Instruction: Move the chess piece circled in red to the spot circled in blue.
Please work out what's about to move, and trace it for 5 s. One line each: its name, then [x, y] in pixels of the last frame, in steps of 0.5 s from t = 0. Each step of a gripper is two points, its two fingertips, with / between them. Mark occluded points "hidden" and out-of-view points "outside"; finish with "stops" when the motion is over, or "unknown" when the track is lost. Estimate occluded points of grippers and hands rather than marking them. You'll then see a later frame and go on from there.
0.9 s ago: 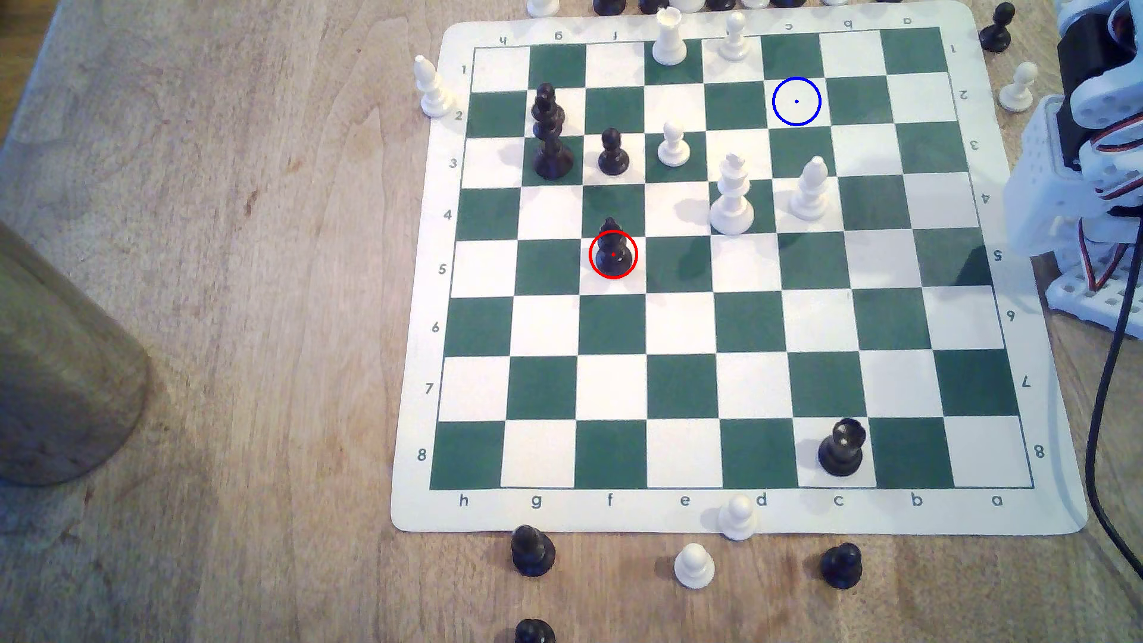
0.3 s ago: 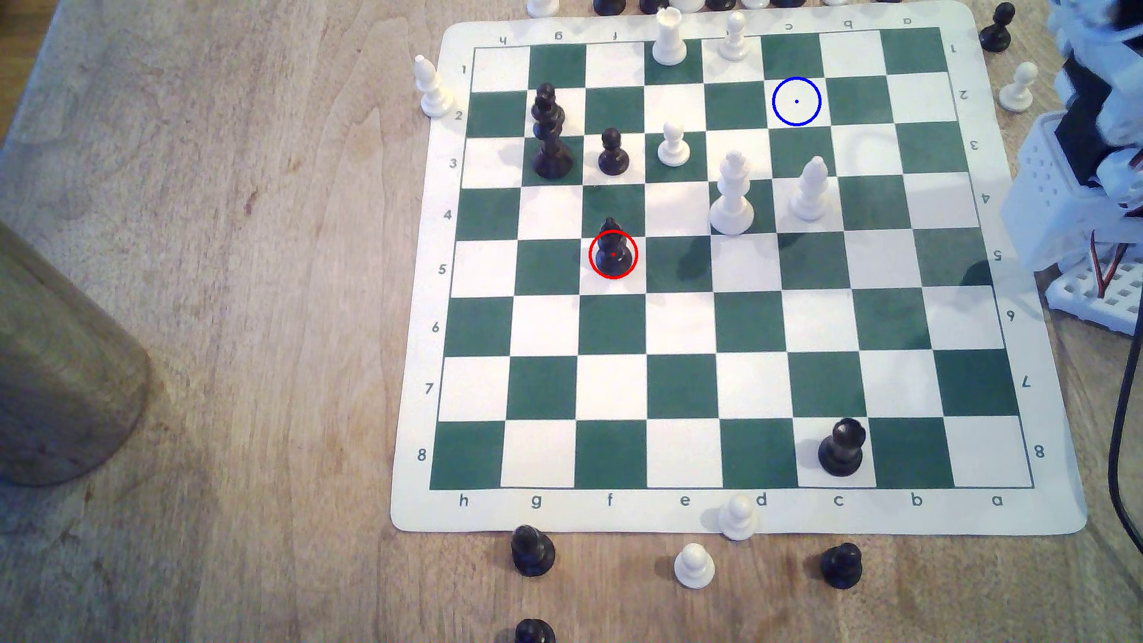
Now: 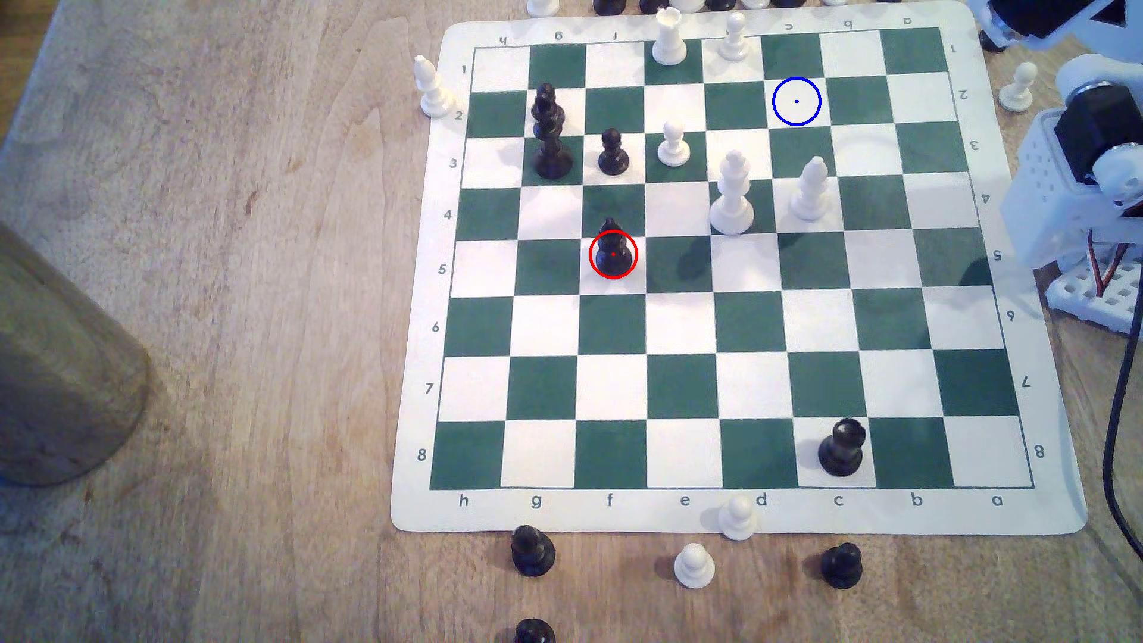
black chess bishop: [613, 248] [613, 248] [613, 248] [611, 248] [610, 248] [609, 248] [608, 248] [608, 248] [607, 248] [606, 248] [594, 229]
gripper: outside [714, 76]/[714, 80] [697, 162]/[699, 195] [656, 207]/[658, 240] [637, 216]/[637, 248] [613, 238]/[612, 267] [603, 239]/[602, 269] [598, 228]/[595, 258] [597, 236]/[595, 261] [593, 234]/[591, 263] [592, 233]/[591, 246]

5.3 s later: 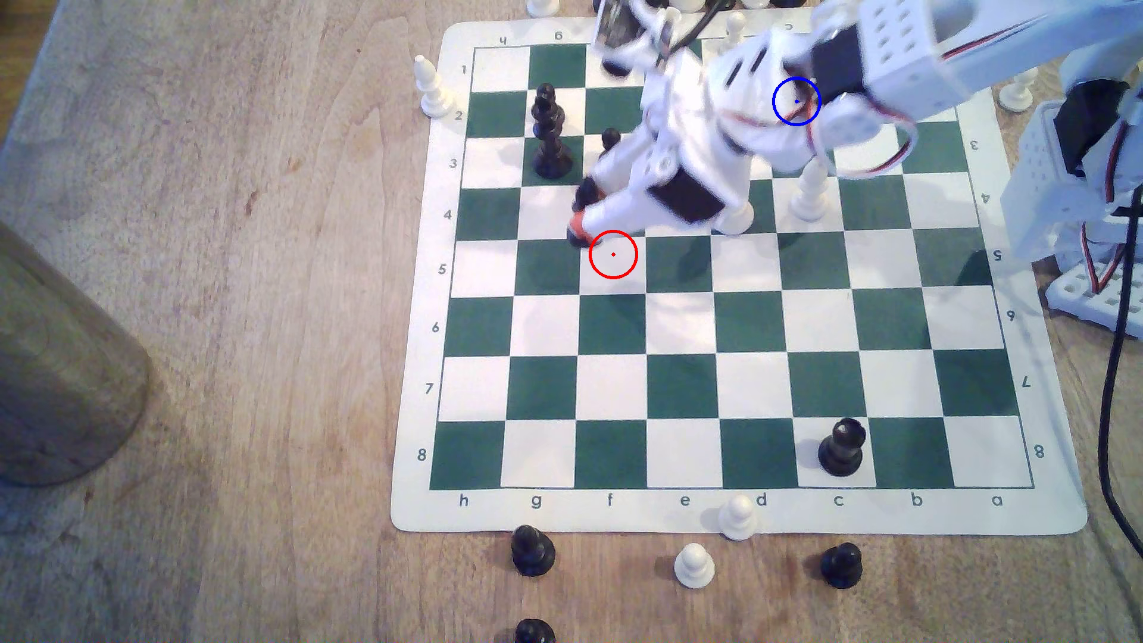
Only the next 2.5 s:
black chess bishop: [586, 214] [677, 122] [755, 63] [792, 66] [795, 80] [793, 88]
gripper: [575, 204]/[573, 217] [665, 96]/[663, 110] [759, 52]/[754, 64] [789, 45]/[783, 57] [786, 66]/[780, 78] [783, 72]/[777, 83]

